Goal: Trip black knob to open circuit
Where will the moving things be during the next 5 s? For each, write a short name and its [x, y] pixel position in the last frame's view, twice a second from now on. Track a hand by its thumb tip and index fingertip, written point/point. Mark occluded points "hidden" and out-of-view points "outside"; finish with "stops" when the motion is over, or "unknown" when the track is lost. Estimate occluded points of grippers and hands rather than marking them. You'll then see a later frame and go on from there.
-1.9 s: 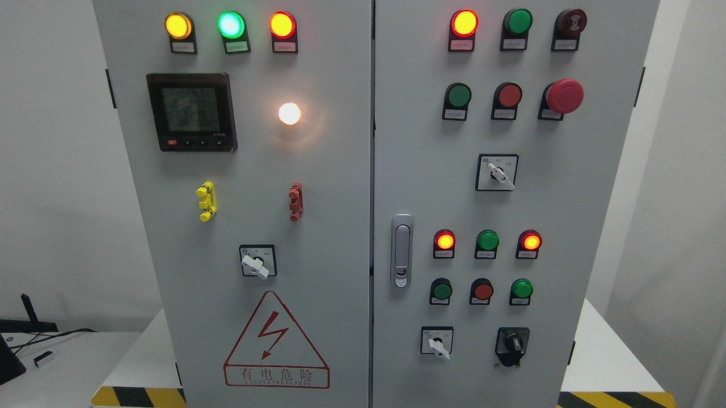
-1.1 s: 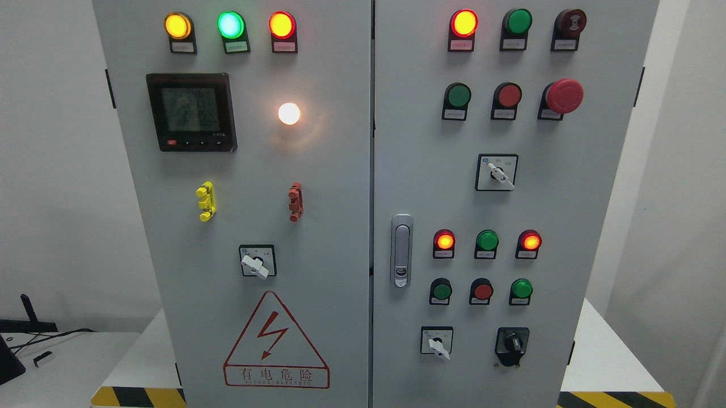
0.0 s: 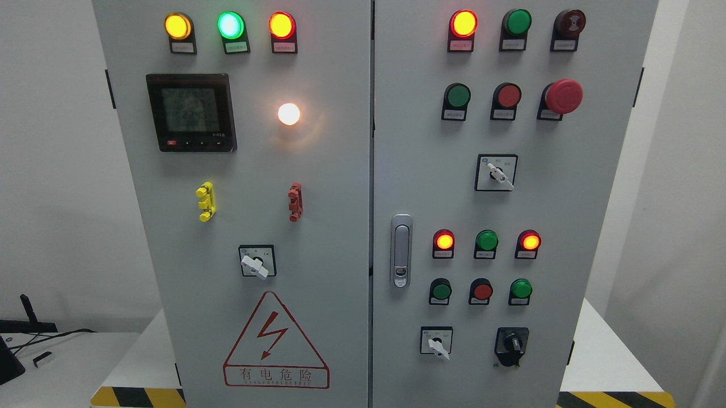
right robot hand: outside outside outside outside outside outside outside outside [544, 390]/[571, 379] [521, 378]/[545, 367] [518, 374]/[539, 365]

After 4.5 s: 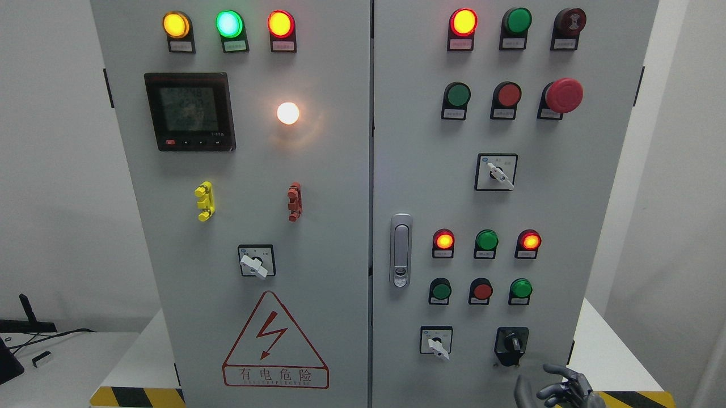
right robot hand: [521, 377]/[544, 367] [518, 374]/[539, 365] [515, 370]/[533, 363] [514, 368]/[532, 362] [515, 365]/[533, 359] [514, 362]/[531, 356] [511, 361]/[526, 355] [507, 359]/[521, 354] [504, 358]/[518, 354] stops

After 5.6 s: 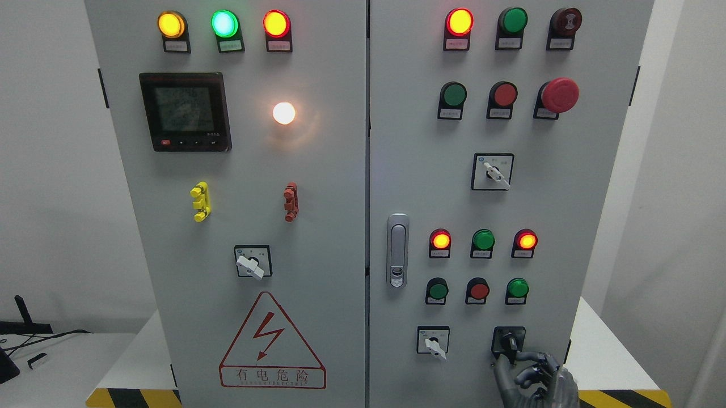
right robot hand: [501, 355]/[515, 355] [499, 355]/[514, 354] [499, 354]/[513, 354] [498, 354]/[512, 354] [498, 354]/[512, 354] [498, 354]/[511, 354] [497, 353]/[510, 353] [495, 351]/[510, 352] [491, 349]/[507, 351] stops

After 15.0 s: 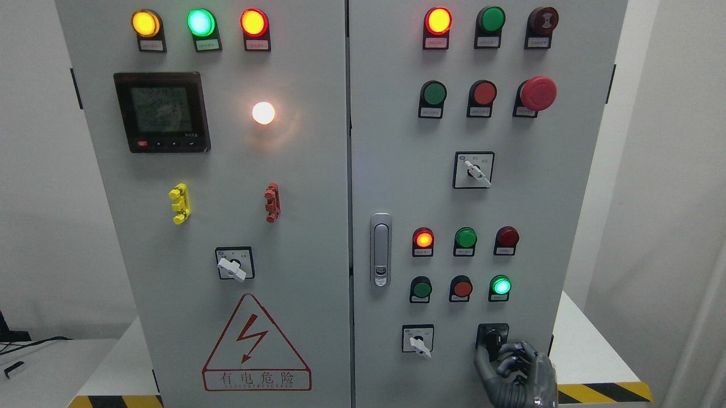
robot's right hand: [489, 371] [490, 371] [491, 371] [492, 371] [493, 371] [494, 370] [495, 368] [495, 370] [495, 373] [496, 373] [504, 373]

